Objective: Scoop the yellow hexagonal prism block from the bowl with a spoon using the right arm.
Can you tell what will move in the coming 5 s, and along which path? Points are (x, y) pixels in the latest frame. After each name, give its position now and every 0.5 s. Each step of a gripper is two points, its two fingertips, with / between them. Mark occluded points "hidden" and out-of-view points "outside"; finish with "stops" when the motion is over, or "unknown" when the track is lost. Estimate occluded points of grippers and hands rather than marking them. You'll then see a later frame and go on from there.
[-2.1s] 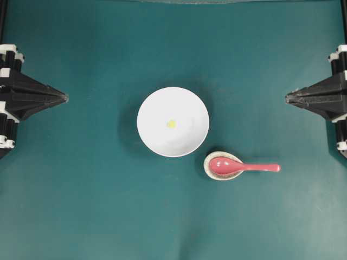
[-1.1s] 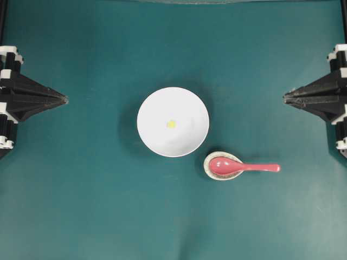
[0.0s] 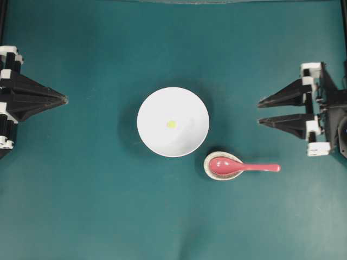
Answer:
robot's right gripper: (264, 129)/(262, 97) (260, 159)/(254, 130) (257, 171)/(253, 144) (254, 177)/(251, 150) (253, 180)/(251, 154) (255, 179)/(253, 152) (255, 179)/(254, 153) (255, 179)/(253, 153) (253, 178)/(251, 152) (251, 174)/(250, 156) (250, 174)/(248, 156)

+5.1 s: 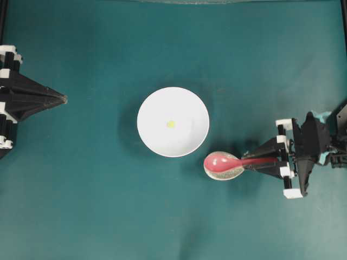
red spoon: (239, 162) (225, 149) (216, 123) (208, 111) (201, 111) (198, 115) (197, 119) (190, 120) (179, 120) (172, 119) (171, 118)
yellow hexagonal block: (171, 124) (171, 124) (171, 124) (171, 124) (171, 124) (171, 124) (170, 124) (164, 123) (152, 120) (147, 116) (148, 114)
robot's right gripper: (249, 171)/(248, 152) (236, 158)/(235, 138) (225, 131)/(227, 112) (219, 114)/(222, 95) (204, 123)/(206, 105) (205, 121)/(207, 103) (204, 128)/(206, 110) (192, 126)/(194, 109) (181, 126)/(183, 109) (175, 124)/(177, 106) (175, 124)/(177, 106)

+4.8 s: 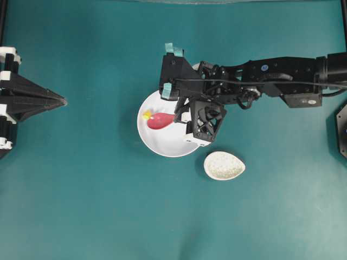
red spoon: (171, 119) (172, 118) (181, 119) (192, 121) (199, 119) (201, 118) (193, 119) (187, 120) (179, 121) (169, 119) (171, 118)
yellow hexagonal block: (147, 115) (149, 113) (158, 116) (168, 121) (172, 122) (172, 122) (167, 123) (161, 123) (154, 122) (151, 120) (152, 118)
robot's right gripper: (174, 124)/(177, 106) (175, 123)/(177, 105) (179, 123)/(182, 105) (196, 127)/(198, 108) (204, 127)/(208, 110) (204, 127)/(208, 110) (196, 126)/(200, 109) (188, 126)/(192, 109) (181, 128)/(185, 111) (173, 125)/(177, 108) (173, 123)/(177, 106)

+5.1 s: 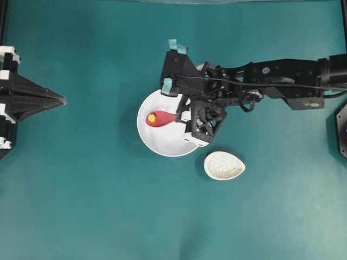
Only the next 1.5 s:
red spoon: (172, 118) (175, 109) (184, 89) (204, 73)
yellow hexagonal block: (152, 118) (153, 109) (159, 89) (184, 71)
robot's right gripper: (175, 123)/(179, 106) (180, 115)/(183, 96) (195, 98)/(198, 76) (223, 85)/(225, 60)

